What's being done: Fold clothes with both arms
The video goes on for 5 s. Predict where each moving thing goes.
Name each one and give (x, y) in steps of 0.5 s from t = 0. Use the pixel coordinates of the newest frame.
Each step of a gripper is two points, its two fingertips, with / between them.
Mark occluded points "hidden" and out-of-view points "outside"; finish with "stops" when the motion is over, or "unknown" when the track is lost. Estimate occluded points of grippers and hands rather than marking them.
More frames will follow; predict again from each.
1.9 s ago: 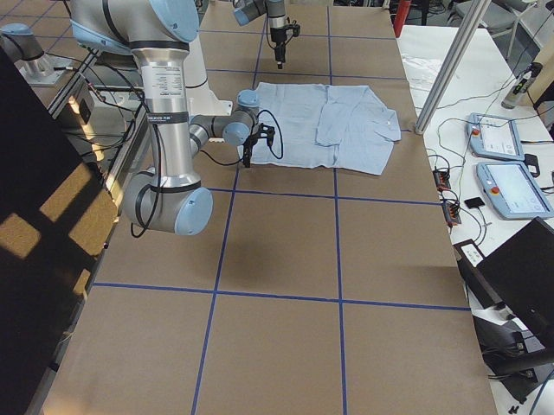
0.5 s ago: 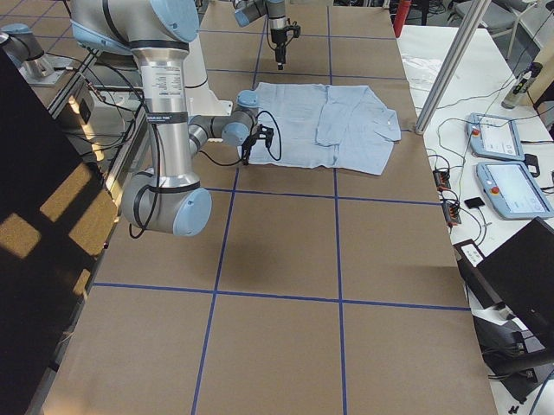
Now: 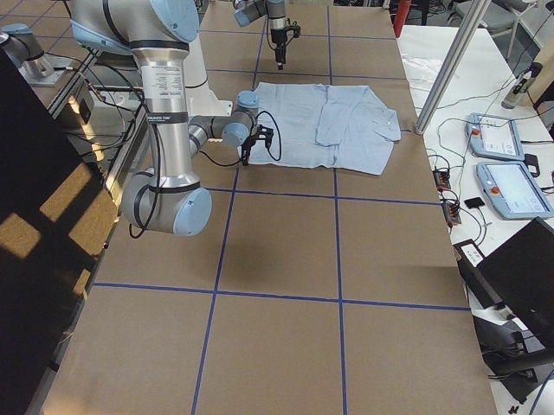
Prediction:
robot's left gripper: (284, 65)/(281, 70) (284, 65)/(281, 70) (283, 66)/(280, 72) (268, 75)/(267, 82) (264, 78)/(263, 85) (264, 81)/(264, 87) (264, 83)/(264, 86) (264, 84)/(264, 86) (264, 85)/(264, 85) (265, 84)/(265, 84) (269, 82)/(269, 82)
robot's right gripper: (246, 161)/(246, 165) (246, 162)/(246, 164) (247, 158)/(247, 158) (247, 150)/(247, 150) (249, 147)/(249, 147) (250, 147)/(250, 147) (251, 148)/(251, 148) (251, 148)/(251, 148) (252, 145)/(252, 145) (255, 144)/(255, 144) (260, 143)/(260, 143)

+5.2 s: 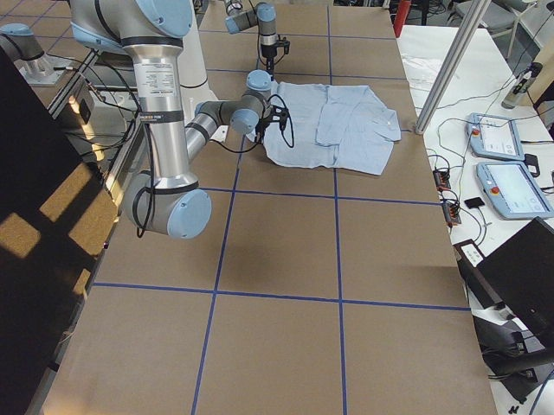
light blue shirt: (325, 125) (327, 125) (330, 125) (332, 125) (334, 125) (340, 125) (346, 125) (352, 125) stops
robot's left gripper: (271, 81)/(271, 81) (275, 77)/(275, 77) (277, 75)/(277, 75) (279, 74)/(279, 74) (285, 71)/(285, 72) (302, 64)/(302, 64) (324, 60)/(324, 60) (345, 58)/(345, 58) (358, 65)/(358, 66) (363, 70)/(363, 70) (363, 72)/(363, 72)
robot's right gripper: (261, 143)/(261, 143) (263, 142)/(263, 142) (269, 141)/(269, 141) (272, 142)/(272, 142) (278, 140)/(278, 140) (298, 132)/(298, 132) (328, 132)/(328, 132) (355, 131)/(355, 131) (369, 138)/(369, 138) (371, 144)/(371, 144) (370, 148)/(370, 148)

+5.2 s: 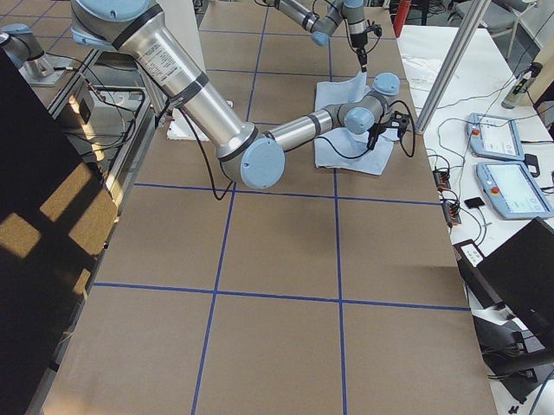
light blue shirt: (356, 127) (355, 128) (355, 129) (355, 129) (355, 129) (355, 129) (355, 129) (347, 135) (337, 141) (308, 147) (279, 153)
robot's left gripper: (363, 72)/(363, 72) (362, 68)/(365, 72) (361, 65)/(365, 71) (361, 65)/(366, 70) (361, 65)/(365, 70) (360, 65)/(364, 70) (360, 65)/(364, 70) (359, 63)/(364, 69) (356, 61)/(360, 66) stops
robot's right gripper: (370, 148)/(370, 149) (373, 144)/(370, 156) (349, 147)/(346, 165) (325, 151)/(323, 167) (323, 156)/(321, 169) (322, 160)/(321, 168) (321, 164)/(321, 164) (314, 166)/(314, 166) (284, 166)/(284, 166) (229, 149)/(229, 149) (195, 133)/(195, 140)

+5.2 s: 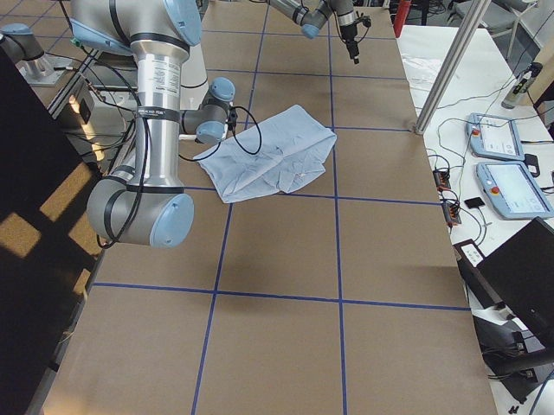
light blue shirt: (268, 155) (268, 155) (268, 155) (269, 155) (269, 155) (271, 153) (277, 149) (282, 144) (291, 140) (302, 137) (312, 133)
robot's left gripper: (352, 59)/(356, 64) (333, 73)/(337, 76) (304, 90)/(310, 95) (296, 100)/(302, 106) (293, 104)/(297, 110) (292, 106)/(296, 111) (294, 109)/(294, 109) (307, 100)/(307, 100) (341, 97)/(341, 97) (363, 104)/(363, 104) (367, 104)/(367, 104)
robot's right gripper: (197, 128)/(197, 140) (231, 113)/(231, 134) (259, 113)/(258, 134) (266, 114)/(264, 135) (266, 115)/(265, 136) (267, 115)/(266, 136) (268, 116)/(267, 137) (269, 118)/(268, 139) (271, 116)/(270, 137) (276, 118)/(274, 139) (279, 120)/(277, 141)

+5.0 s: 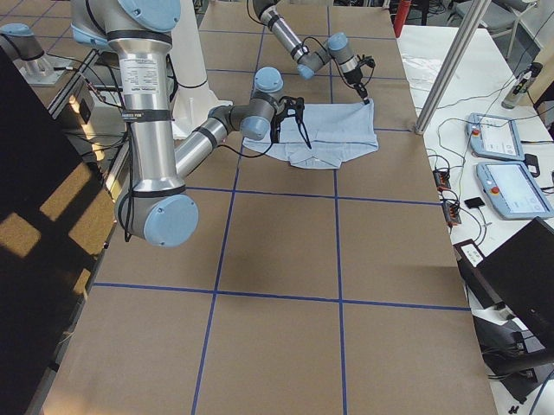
robot's left gripper: (367, 104)/(367, 104) (371, 97)/(372, 98) (356, 76)/(361, 78) (338, 62)/(342, 63) stops
robot's right gripper: (279, 120)/(277, 141) (280, 122)/(278, 142) (285, 119)/(284, 138) (281, 123)/(283, 137) (265, 130)/(269, 142) (262, 135)/(267, 146) (262, 138)/(267, 149) (270, 147)/(276, 158) (273, 156)/(280, 167) (285, 137)/(293, 148) (295, 137)/(303, 148)

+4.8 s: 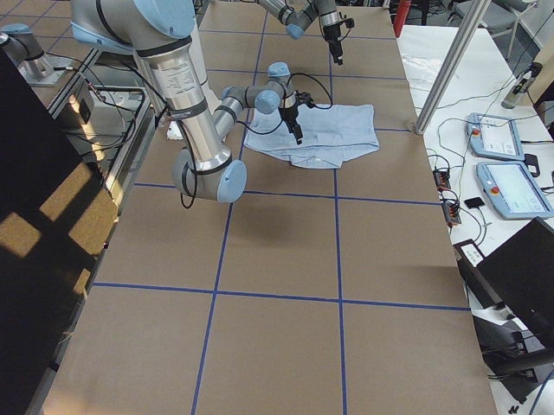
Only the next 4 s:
robot's left gripper: (336, 63)/(340, 65) (336, 64)/(340, 67) (337, 65)/(340, 67) (338, 66)/(342, 68) (338, 66)/(342, 68) (338, 66)/(341, 68) (322, 73)/(325, 75) (288, 84)/(292, 87) (264, 97)/(267, 102)
robot's right gripper: (292, 134)/(299, 144) (297, 139)/(305, 149) (301, 141)/(310, 151) (306, 146)/(315, 157) (319, 163)/(330, 173) (322, 155)/(333, 168) (314, 145)/(322, 161) (296, 136)/(299, 154) (288, 131)/(290, 149)

